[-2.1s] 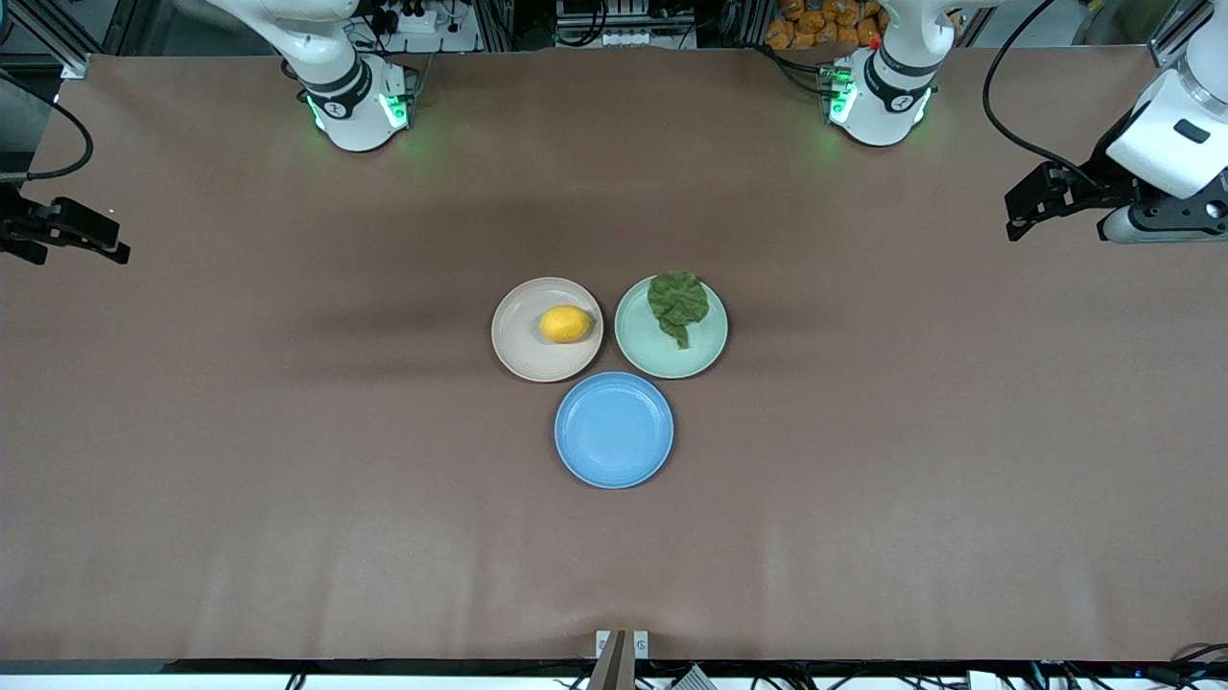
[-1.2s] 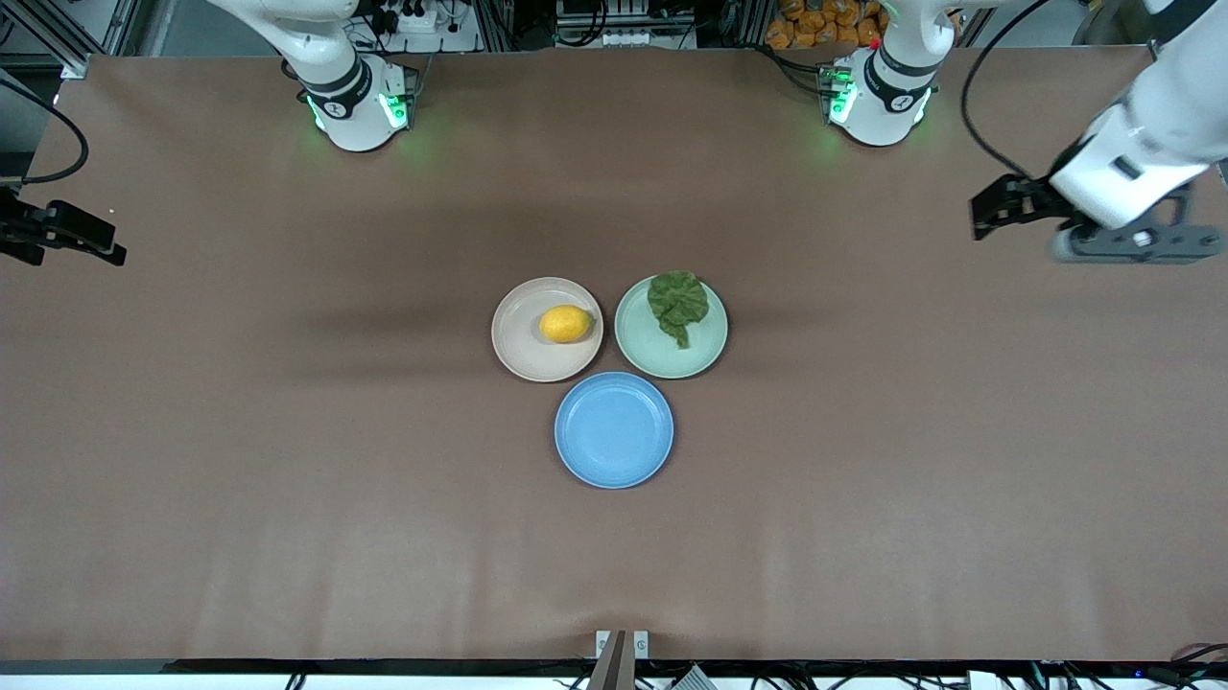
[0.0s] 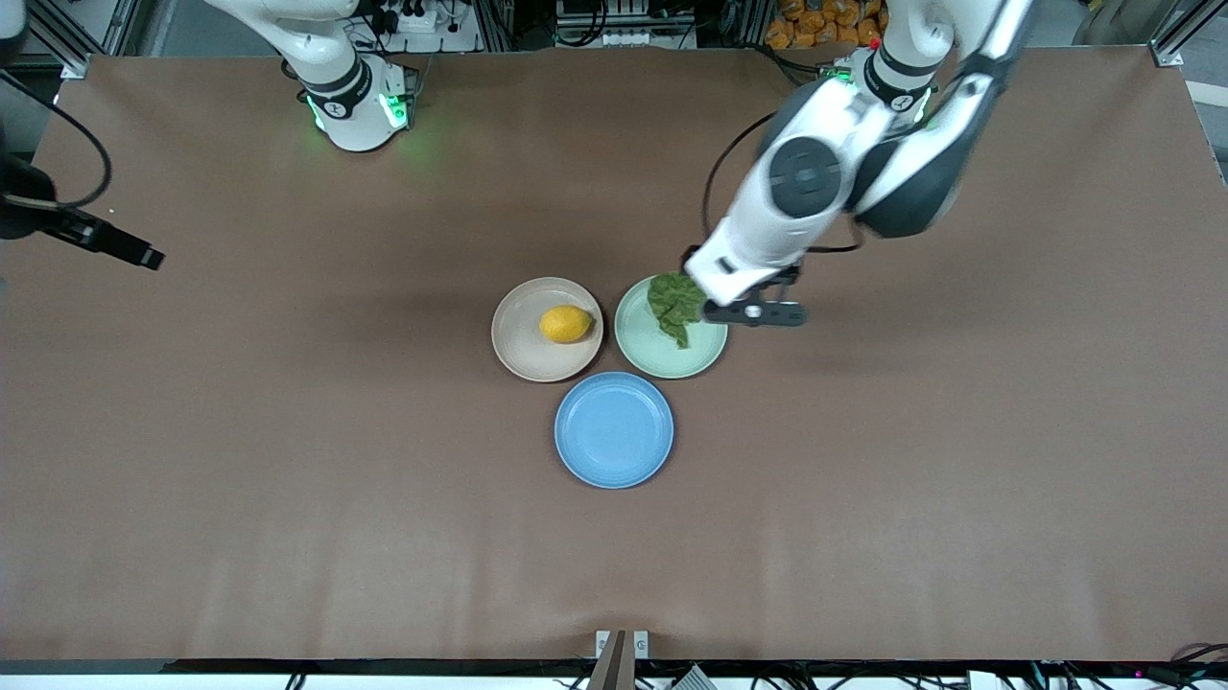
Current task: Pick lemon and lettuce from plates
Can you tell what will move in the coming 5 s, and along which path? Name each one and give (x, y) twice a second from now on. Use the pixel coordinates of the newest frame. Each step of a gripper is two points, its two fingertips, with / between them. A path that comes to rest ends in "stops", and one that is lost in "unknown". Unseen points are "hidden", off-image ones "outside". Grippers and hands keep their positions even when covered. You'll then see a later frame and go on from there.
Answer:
green lettuce leaf: (677, 305) hidden hidden hidden hidden hidden hidden hidden (848, 350) (928, 367) (891, 391)
robot's left gripper: (703, 278)/(764, 282) (654, 303)/(707, 304) (642, 322)/(692, 321) (643, 323)/(689, 319) (650, 321)/(684, 318) (662, 326)/(680, 323) (673, 325)/(675, 325) (719, 336)/(721, 335) (847, 369)/(849, 369) (915, 379)/(919, 380) (895, 391)/(937, 395)
robot's right gripper: (96, 237)/(157, 262) (199, 243)/(246, 284) (293, 269)/(325, 322) (393, 296)/(410, 355) (442, 313)/(452, 371) (486, 325)/(493, 381) (514, 336)/(518, 389) (531, 332)/(534, 381) (543, 317)/(547, 365) (552, 310)/(556, 357) (558, 303)/(564, 348)

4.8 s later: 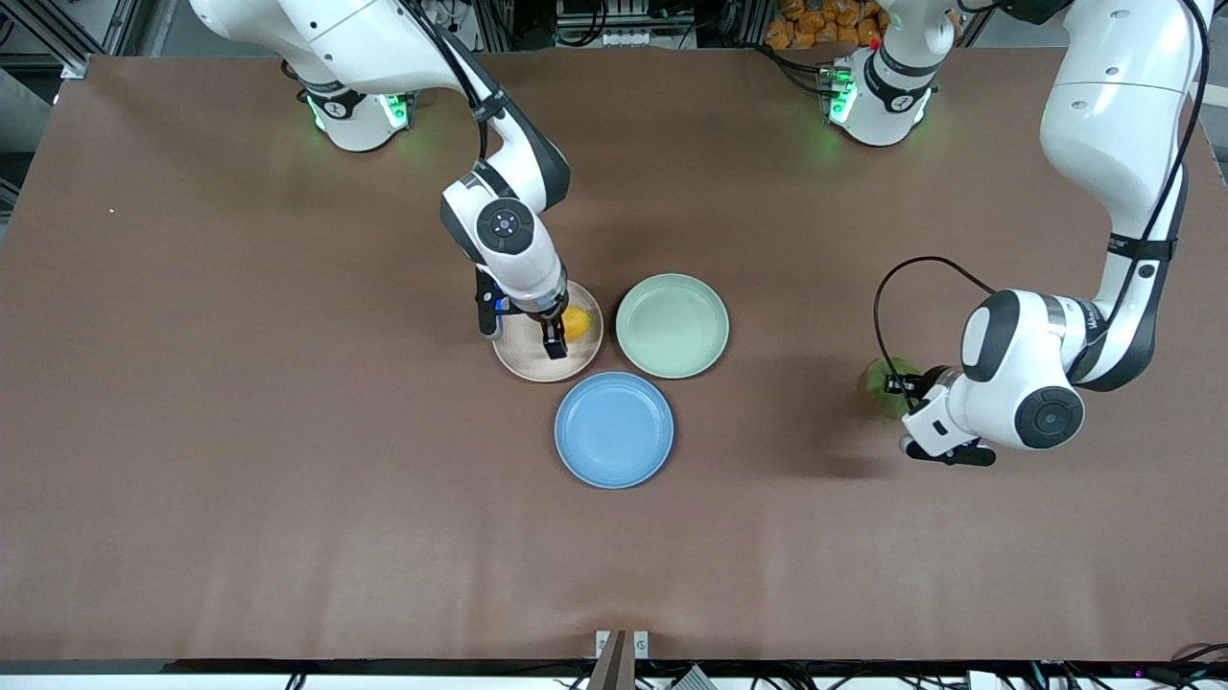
yellow lemon: (566, 324) (566, 324) (566, 324) (560, 328) (539, 333) (508, 333) (451, 332) (375, 330) (298, 328) (228, 318) (231, 314)
robot's left gripper: (892, 381)/(920, 384) (917, 403)/(976, 408) (940, 374)/(1010, 376) (983, 333)/(1066, 333) (1001, 287)/(1086, 279) (1021, 284)/(1102, 273) (1039, 286)/(1119, 273) (1039, 281)/(1120, 268) (1042, 278)/(1123, 266) (1045, 272)/(1128, 260) (1046, 269)/(1131, 262)
robot's right gripper: (555, 304)/(561, 350) (561, 304)/(567, 349) (563, 311)/(569, 350) (559, 324)/(563, 352) (534, 328)/(546, 356) (502, 323)/(524, 347) (442, 327)/(470, 346) (352, 329)/(387, 342) (288, 330)/(324, 337) (216, 316)/(252, 320) (232, 318)/(266, 321)

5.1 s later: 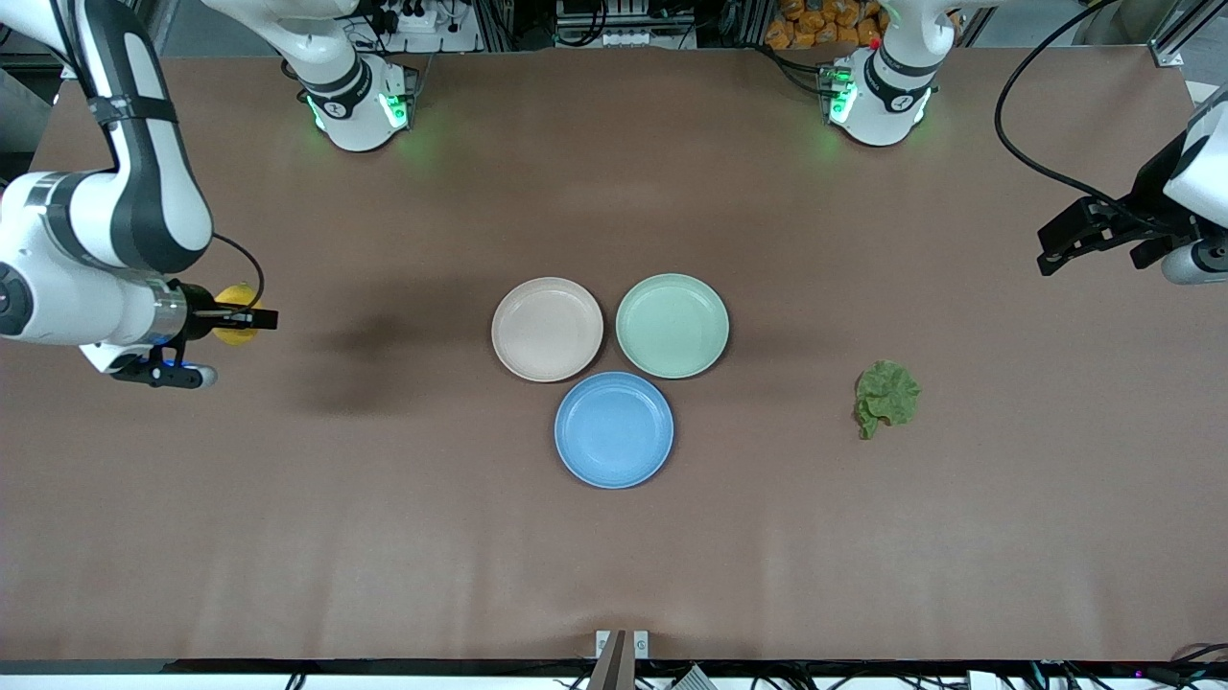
yellow lemon: (236, 314) (261, 313) (278, 318) (294, 323) (295, 324) stops
robot's right gripper: (236, 316)/(270, 319) (258, 315)/(291, 318) (275, 317)/(307, 320) (290, 327)/(319, 330) (291, 326)/(319, 330) (298, 330)/(326, 334) (285, 329)/(325, 334) (265, 328)/(311, 333) (229, 333)/(279, 338) (162, 343)/(221, 347) (77, 306)/(147, 310)

